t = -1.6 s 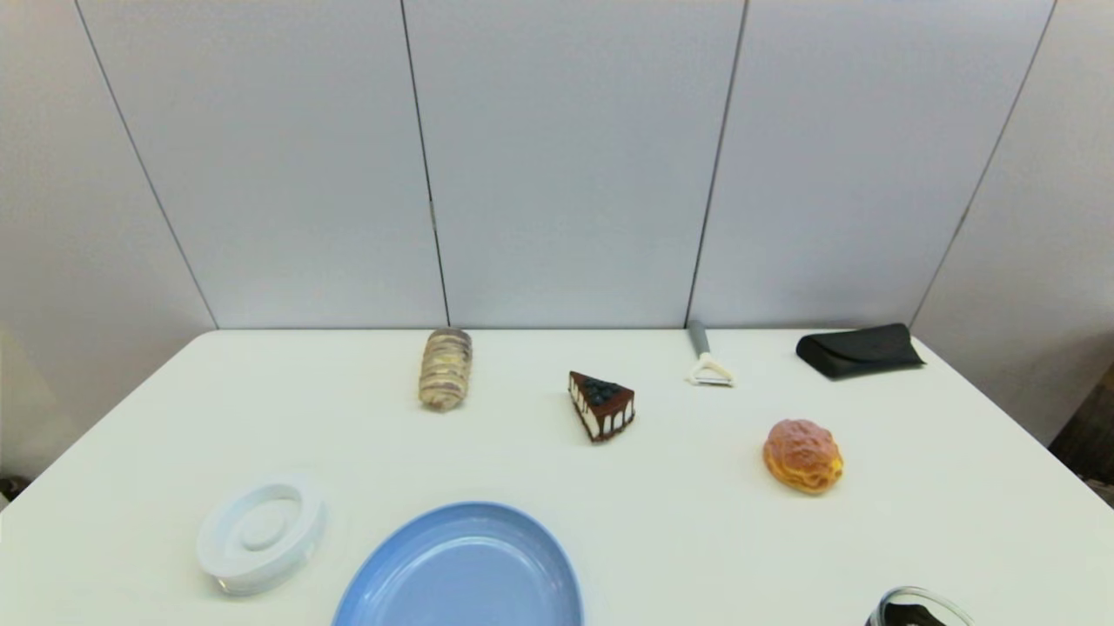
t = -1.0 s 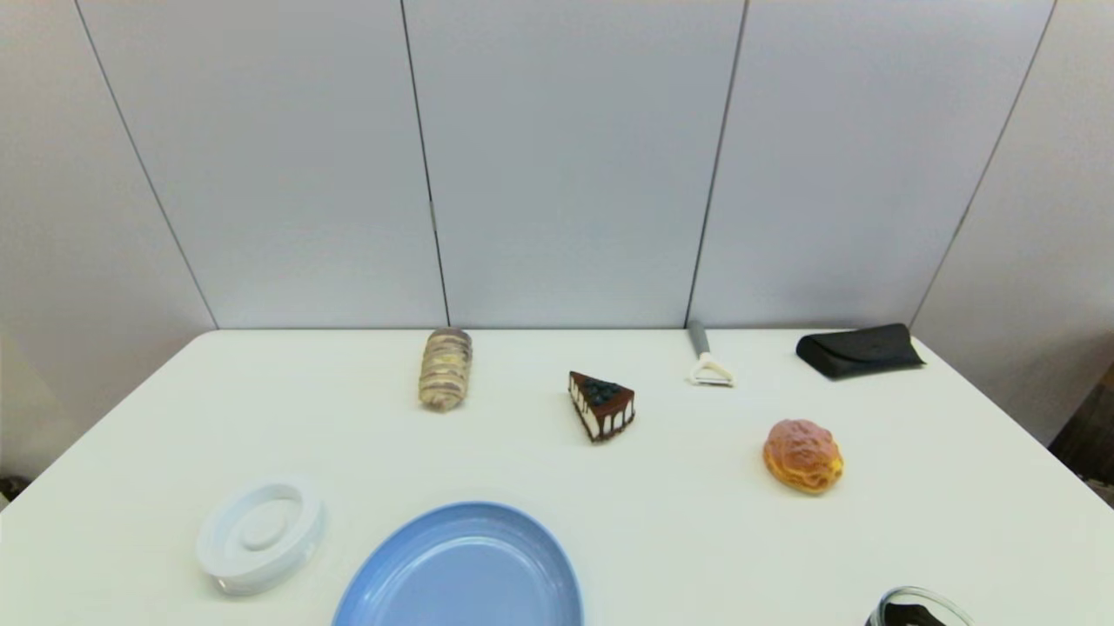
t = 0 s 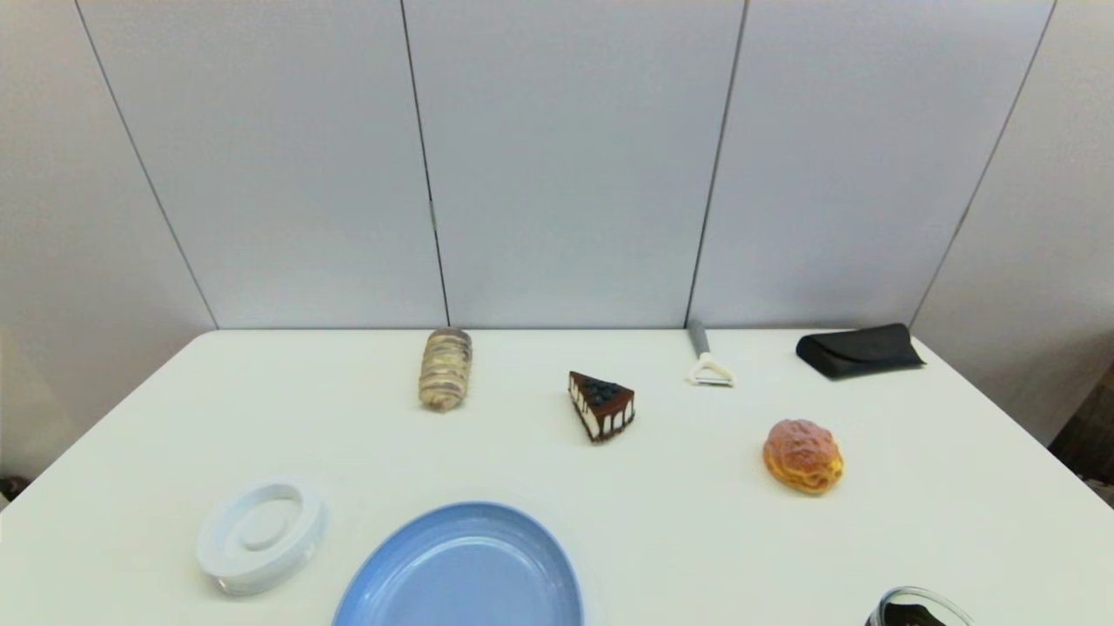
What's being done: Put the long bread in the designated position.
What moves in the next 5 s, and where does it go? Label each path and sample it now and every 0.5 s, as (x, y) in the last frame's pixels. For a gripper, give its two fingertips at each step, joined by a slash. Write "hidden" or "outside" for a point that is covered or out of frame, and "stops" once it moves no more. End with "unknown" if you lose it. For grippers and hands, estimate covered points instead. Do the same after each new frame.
long striped bread: (446, 369) (446, 369) (446, 369) (446, 369) (446, 369) (446, 369) (446, 369) (445, 369) (444, 369) (444, 361) (456, 335)
robot's left gripper: outside outside/(122, 507) (214, 309)/(304, 325) (359, 317)/(428, 324) (403, 341)/(467, 344) (414, 350)/(478, 354) (417, 352)/(480, 356) (420, 358)/(482, 362) (432, 359)/(469, 362) (448, 355)/(455, 356) (454, 331)/(461, 332)

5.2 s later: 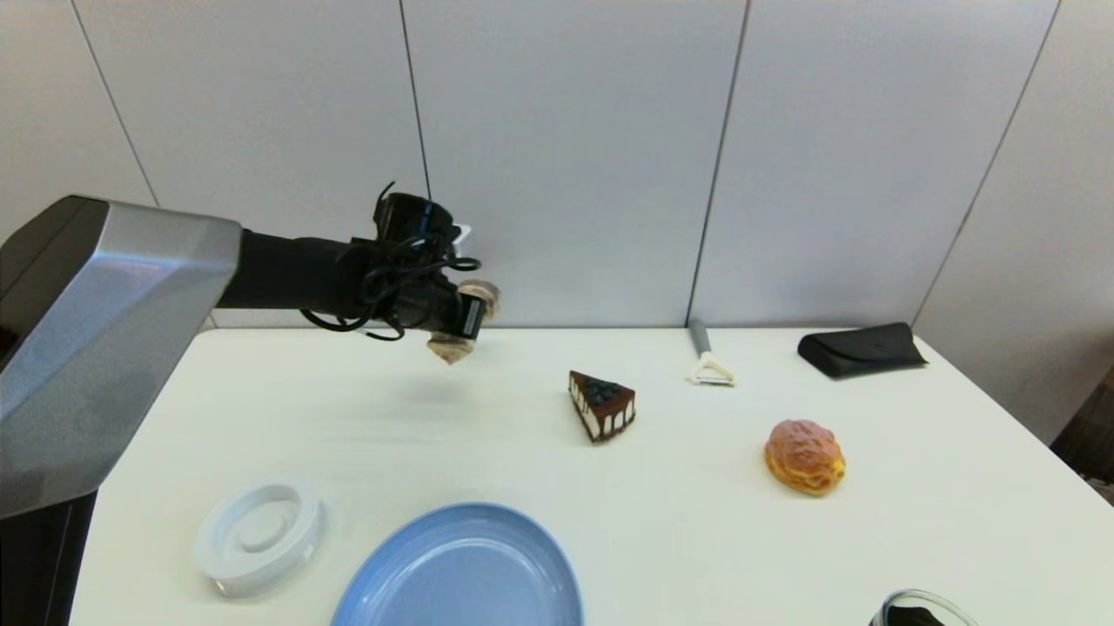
long striped bread: (463, 322) (566, 309) (686, 331) (762, 365) (767, 386) (748, 383) (743, 380) (749, 374) (767, 375) (771, 384) (771, 389)
robot's left gripper: (472, 312)/(479, 314) (570, 299)/(577, 302) (690, 300)/(699, 306) (785, 366)/(794, 375) (770, 378)/(778, 387) (749, 373)/(756, 380) (746, 372)/(753, 379) (753, 364)/(759, 372) (767, 368)/(774, 376) (772, 382)/(778, 390) (770, 383)/(776, 392)

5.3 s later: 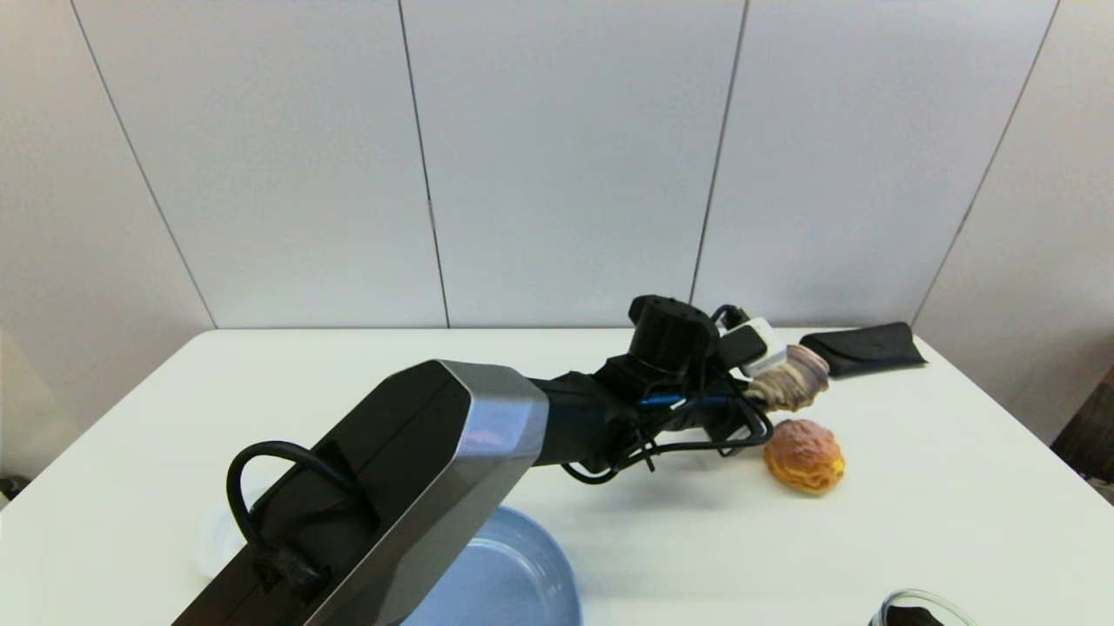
long striped bread: (769, 391) (768, 393) (765, 394) (761, 408) (756, 417) stops
robot's left gripper: (769, 384)/(775, 392) (768, 387)/(774, 395) (764, 385)/(770, 393) (751, 368)/(780, 410) (746, 361)/(787, 420) (739, 353)/(784, 419) (673, 277)/(716, 339) (611, 153)/(669, 213) (579, 94)/(646, 155) (552, 80)/(625, 143) (431, 132)/(516, 193)

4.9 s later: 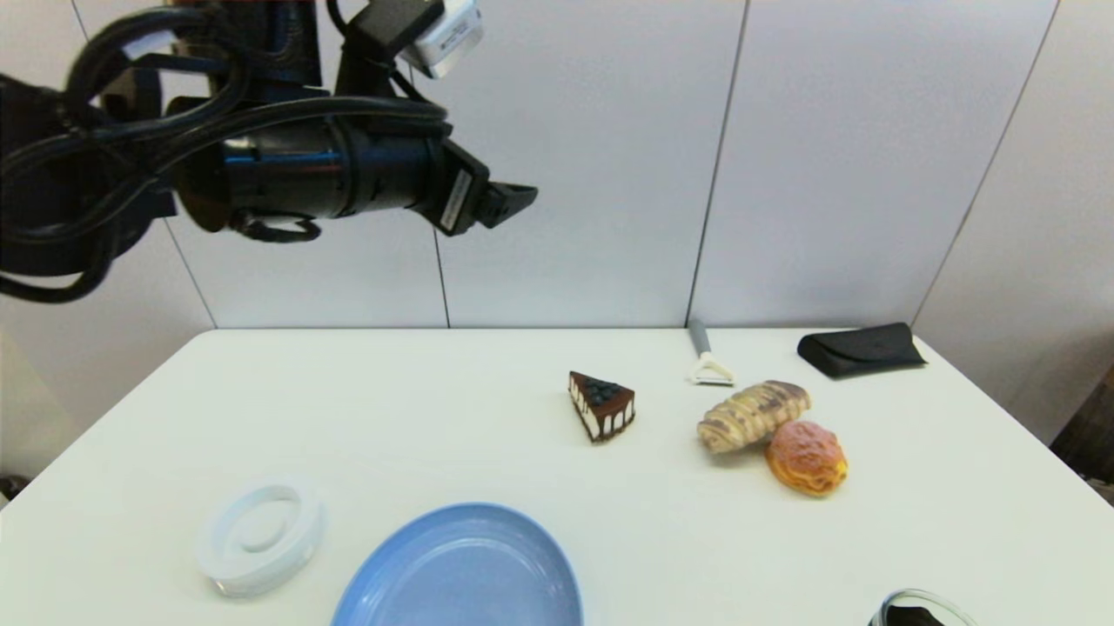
robot's left gripper: (450, 118)/(534, 180) (269, 193)/(371, 254) (117, 266)/(242, 338) (34, 413)/(157, 513) outside/(117, 598) outside/(131, 620) outside outside outside stops

